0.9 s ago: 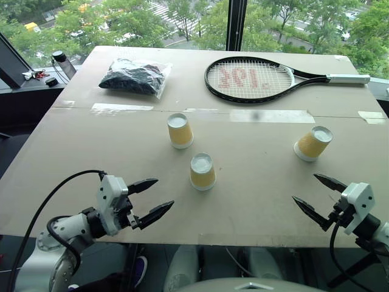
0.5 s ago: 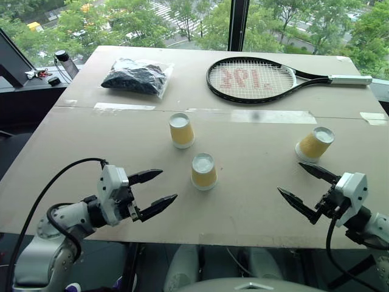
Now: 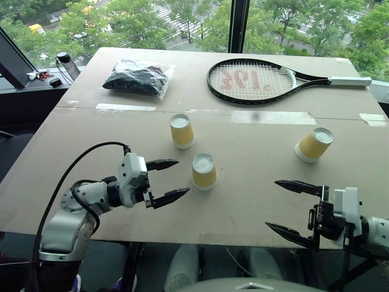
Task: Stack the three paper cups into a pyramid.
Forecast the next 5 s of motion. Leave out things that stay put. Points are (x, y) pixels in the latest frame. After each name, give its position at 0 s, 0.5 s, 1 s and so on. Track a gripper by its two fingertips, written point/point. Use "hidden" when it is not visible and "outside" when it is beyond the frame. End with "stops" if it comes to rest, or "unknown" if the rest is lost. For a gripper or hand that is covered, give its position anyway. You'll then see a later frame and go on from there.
yellow paper cup: (204, 172) (204, 172) (210, 167) (226, 155) (240, 148) (252, 150) stops
yellow paper cup: (182, 131) (182, 131) (182, 131) (182, 131) (182, 131) (182, 131) (182, 131) (182, 131) (186, 131) (191, 130) (218, 142)
left gripper: (190, 188)/(179, 161) (209, 178)/(200, 152) (217, 170)/(210, 150) (234, 156)/(226, 138) (249, 148)/(240, 131) (262, 151)/(253, 133) (252, 153)/(243, 129) (197, 131)/(181, 114) (190, 126)/(175, 114) (199, 126)/(185, 117) (226, 141)/(215, 127)
right gripper: (264, 222)/(274, 182) (263, 215)/(278, 179) (263, 217)/(281, 181) (271, 214)/(292, 183) (279, 212)/(303, 185) (282, 213)/(307, 187) (282, 211)/(307, 185) (274, 205)/(297, 177) (273, 206)/(295, 178) (274, 208)/(296, 180) (277, 211)/(301, 185)

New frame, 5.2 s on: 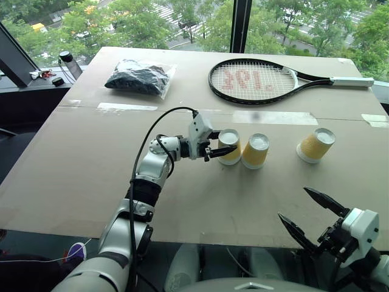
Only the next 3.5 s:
yellow paper cup: (314, 145) (314, 145) (314, 145) (314, 145) (303, 138) (283, 126) (264, 117) (245, 126)
left gripper: (237, 147)/(227, 131) (240, 152)/(229, 130) (217, 149)/(207, 128) (213, 164)/(204, 137) (211, 172)/(203, 142) (199, 176)/(191, 147) (187, 180)/(180, 152) (174, 183)/(165, 157)
right gripper: (278, 212)/(303, 187) (279, 213)/(306, 189) (293, 172)/(325, 157) (304, 142)/(332, 136) (293, 129)/(317, 123) (274, 118)/(297, 107) (254, 112)/(276, 96) (234, 122)/(255, 105)

